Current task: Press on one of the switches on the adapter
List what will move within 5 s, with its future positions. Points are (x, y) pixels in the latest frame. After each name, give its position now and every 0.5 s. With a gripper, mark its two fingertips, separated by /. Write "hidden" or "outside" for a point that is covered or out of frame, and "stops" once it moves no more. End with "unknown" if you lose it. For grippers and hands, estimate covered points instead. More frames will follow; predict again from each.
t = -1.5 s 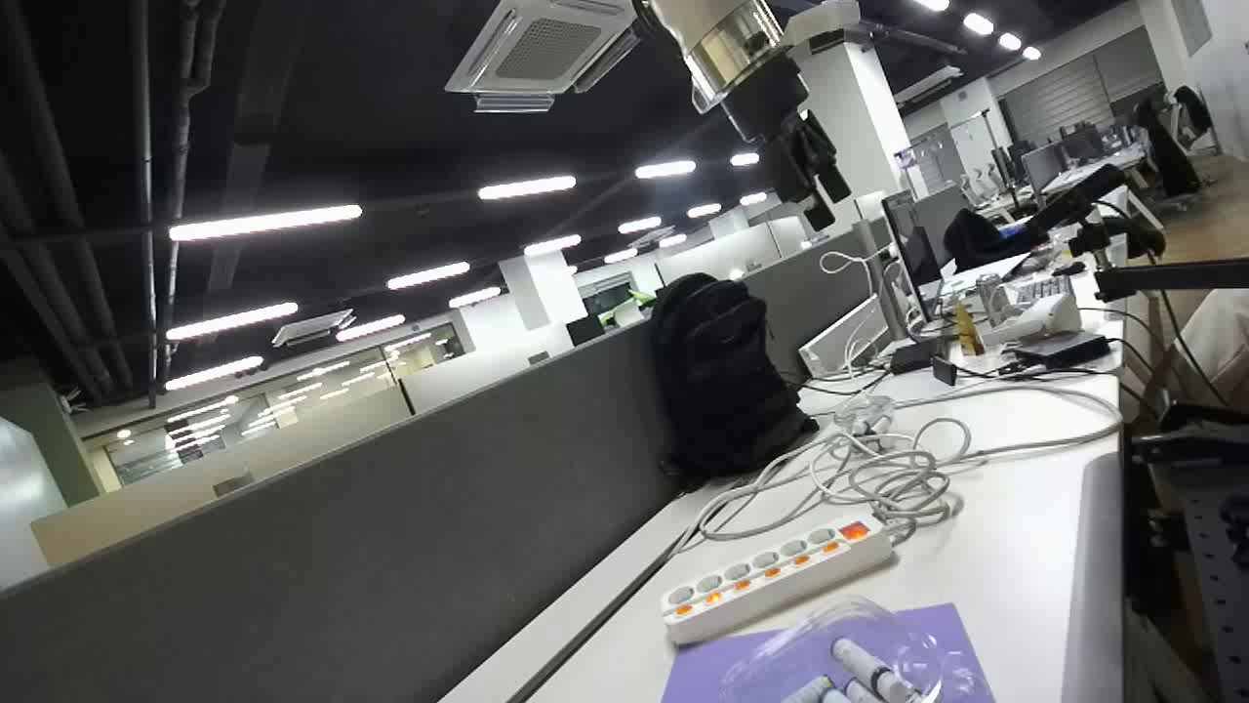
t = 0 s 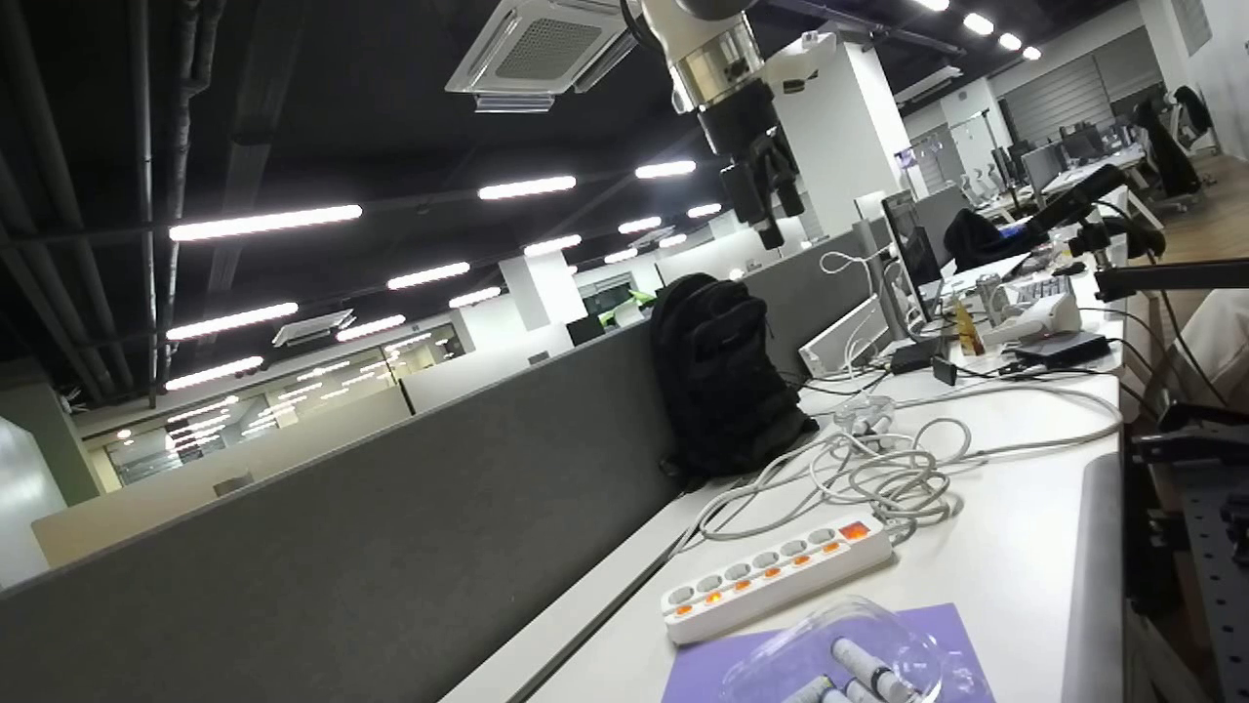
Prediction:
black robot gripper: (773, 246)/(794, 213) (720, 327)/(736, 312) (704, 407)/(715, 399) (693, 450)/(702, 444) (681, 486)/(691, 482) (682, 529)/(692, 526) (683, 572)/(693, 570) (693, 583)/(703, 581) (704, 588)/(714, 586) (714, 594)/(724, 592) (716, 594)/(726, 592)

